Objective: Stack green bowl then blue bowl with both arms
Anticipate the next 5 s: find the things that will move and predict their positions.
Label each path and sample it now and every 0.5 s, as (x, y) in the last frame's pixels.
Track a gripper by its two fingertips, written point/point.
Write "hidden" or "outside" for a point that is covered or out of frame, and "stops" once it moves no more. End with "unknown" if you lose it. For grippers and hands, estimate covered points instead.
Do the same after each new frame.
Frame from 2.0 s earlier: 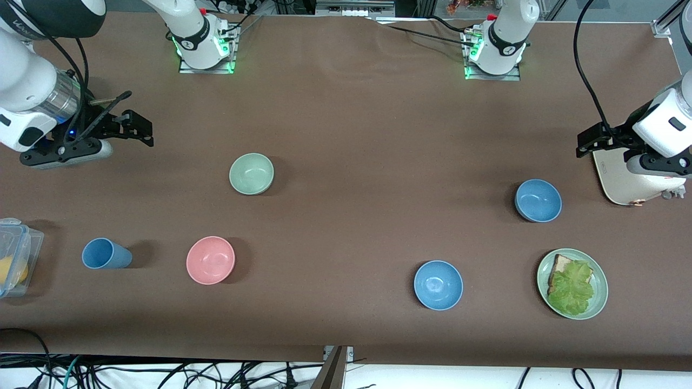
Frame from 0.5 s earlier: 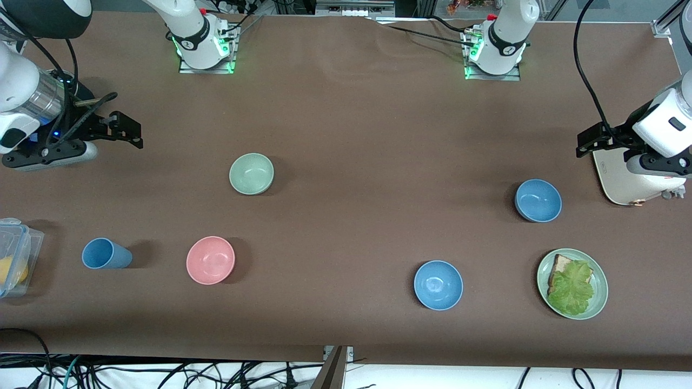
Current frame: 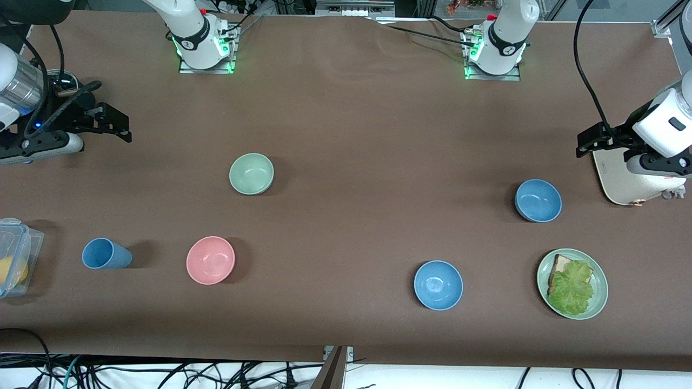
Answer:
green bowl: (251, 174) (251, 174) (251, 174) (251, 174) (251, 174) (251, 174) (251, 174) (251, 174) (251, 174) (251, 174) (279, 177)
robot's right gripper: (86, 147)/(128, 139) (80, 147)/(124, 139) (88, 147)/(130, 136) (106, 154)/(146, 142) (118, 162)/(156, 151) (130, 164)/(166, 154) (147, 168)/(182, 160) (186, 185)/(217, 180) (212, 181)/(240, 176) (222, 178)/(244, 175) (239, 177)/(244, 176)

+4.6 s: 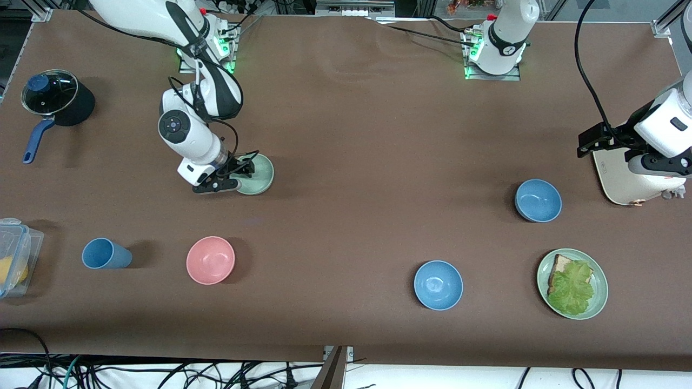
green bowl: (251, 174) (289, 178) (328, 181) (373, 186) stops
robot's left gripper: (580, 153)/(624, 156) (580, 153)/(624, 156) (582, 153)/(626, 156) (582, 153)/(626, 156) (582, 153)/(626, 156) (582, 153)/(626, 156) (582, 153)/(626, 156) (579, 151)/(622, 155) (568, 161)/(609, 164) (571, 189)/(604, 189) (545, 208)/(575, 210)
robot's right gripper: (228, 178)/(249, 175) (242, 178)/(243, 178) (284, 183)/(285, 183) (353, 188)/(354, 188) (351, 193)/(352, 193) (336, 197)/(357, 195) (240, 216)/(273, 216) (190, 174)/(226, 174) (123, 150)/(162, 149) (104, 147)/(144, 147) (87, 148)/(129, 149)

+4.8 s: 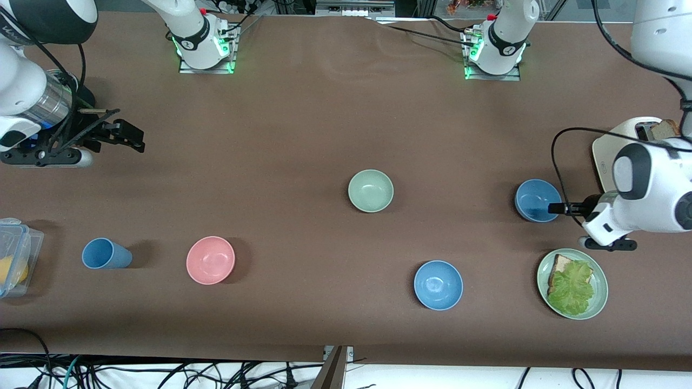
blue bowl: (537, 201) (537, 201) (536, 200) (536, 201) (530, 199) (480, 186) (406, 179) (376, 184) (372, 188) stops
robot's left gripper: (550, 208)/(580, 209) (546, 206)/(576, 208) (538, 201)/(560, 203) (551, 203)/(553, 203) (556, 202)/(558, 202) (501, 187)/(503, 187) (418, 174)/(420, 175) (399, 192)/(400, 192) (391, 189)/(397, 190) (393, 190)/(421, 194) (460, 180)/(498, 180)
robot's right gripper: (101, 148)/(141, 149) (78, 146)/(120, 147) (80, 146)/(122, 147) (71, 148)/(113, 150) (69, 149)/(111, 149) (69, 149)/(111, 149) (69, 149)/(111, 149) (73, 149)/(114, 149) (77, 151)/(118, 153) stops

